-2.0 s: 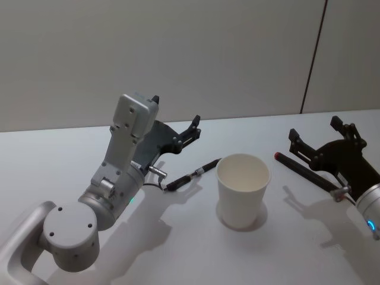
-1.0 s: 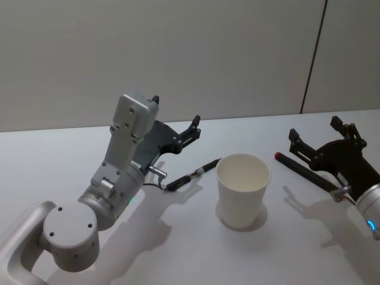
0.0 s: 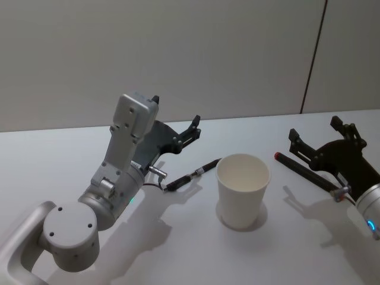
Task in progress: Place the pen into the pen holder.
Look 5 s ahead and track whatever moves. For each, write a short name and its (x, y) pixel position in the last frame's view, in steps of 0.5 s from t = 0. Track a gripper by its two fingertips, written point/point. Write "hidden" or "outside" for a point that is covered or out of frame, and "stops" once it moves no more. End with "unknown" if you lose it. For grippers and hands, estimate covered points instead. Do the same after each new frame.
robot's right gripper: (292, 132)/(332, 119) (292, 132)/(332, 119) (292, 132)/(332, 119) (291, 130)/(332, 117) (279, 110)/(316, 92) (286, 111)/(317, 92) (295, 133)/(322, 114) (293, 151)/(318, 134) (281, 157)/(305, 140) (276, 168)/(299, 150) (276, 168)/(296, 153)

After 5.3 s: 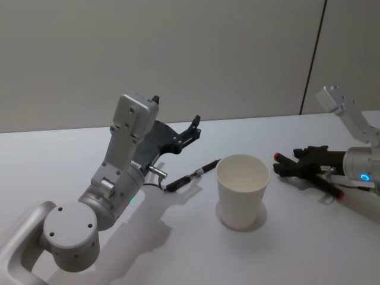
black marker with red ends: (309, 175) (309, 175) (309, 175) (309, 175) (309, 175) (309, 175) (309, 175) (309, 176) (305, 174) (302, 173) (287, 137)
robot's right gripper: (276, 169)/(295, 155) (277, 169)/(293, 156) (278, 169)/(292, 158) (279, 168)/(291, 159) (281, 167)/(290, 160) (282, 166)/(290, 161) (284, 166)/(289, 161) (284, 165)/(289, 162) (284, 165)/(289, 162) (276, 161)/(281, 157) (259, 125)/(264, 121)

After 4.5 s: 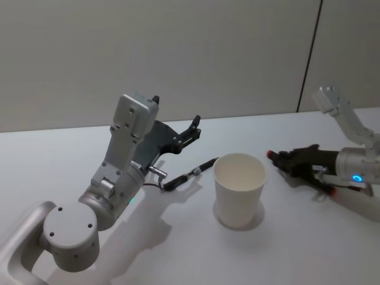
black marker with red ends: (302, 173) (287, 137) (282, 91) (287, 32) (277, 55) (267, 91) (266, 93) (265, 83) (256, 89) (239, 103) (217, 109)
robot's right gripper: (276, 161)/(281, 157) (259, 125)/(264, 121) (257, 72)/(262, 68) (266, 5)/(272, 0) (258, 9)/(263, 4) (242, 76)/(246, 71) (243, 75)/(246, 71) (253, 36)/(256, 33) (238, 54)/(240, 52) (216, 72)/(218, 70) (193, 80)/(196, 76)

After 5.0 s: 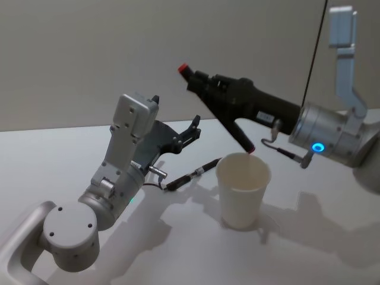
black marker with red ends: (217, 109) (212, 126) (225, 127) (224, 135) (222, 136) (220, 138) (219, 139) (219, 139) (221, 149) (223, 161) (225, 169)
white paper cup: (243, 191) (243, 191) (243, 191) (243, 191) (243, 191) (243, 191) (242, 191) (242, 191) (239, 185) (235, 180) (231, 177)
robot's right gripper: (193, 80)/(196, 76) (184, 101)/(188, 96) (200, 101)/(205, 96) (201, 109)/(206, 104) (199, 111)/(204, 107) (197, 112)/(203, 108) (197, 112)/(202, 109) (197, 113)/(202, 109) (197, 121)/(202, 117) (198, 131)/(203, 126) (192, 137)/(206, 124)

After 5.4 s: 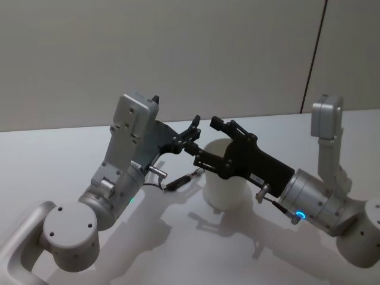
robot's left gripper: (158, 100)/(196, 119) (158, 100)/(196, 119) (158, 100)/(196, 119) (158, 100)/(196, 119) (158, 100)/(196, 119) (158, 100)/(196, 119) (158, 100)/(196, 119) (158, 100)/(196, 119) (157, 101)/(195, 120) (141, 110)/(178, 131) (138, 116)/(171, 141)
robot's right gripper: (187, 143)/(211, 121) (198, 120)/(227, 93) (251, 66)/(288, 37) (304, 18)/outside (320, 2)/outside outside outside outside (332, 14)/outside (375, 63)/outside outside

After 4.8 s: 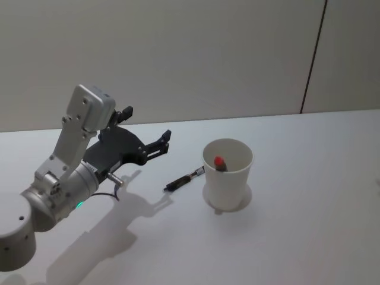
robot's left gripper: (132, 112)/(168, 134) (154, 123)/(184, 150) (163, 126)/(191, 153) (155, 128)/(184, 153) (165, 142)/(192, 165) (174, 148)/(199, 170) (182, 152)/(207, 173) (187, 155)/(211, 176) (189, 158)/(213, 179) (189, 161)/(213, 182) (189, 162)/(211, 181)

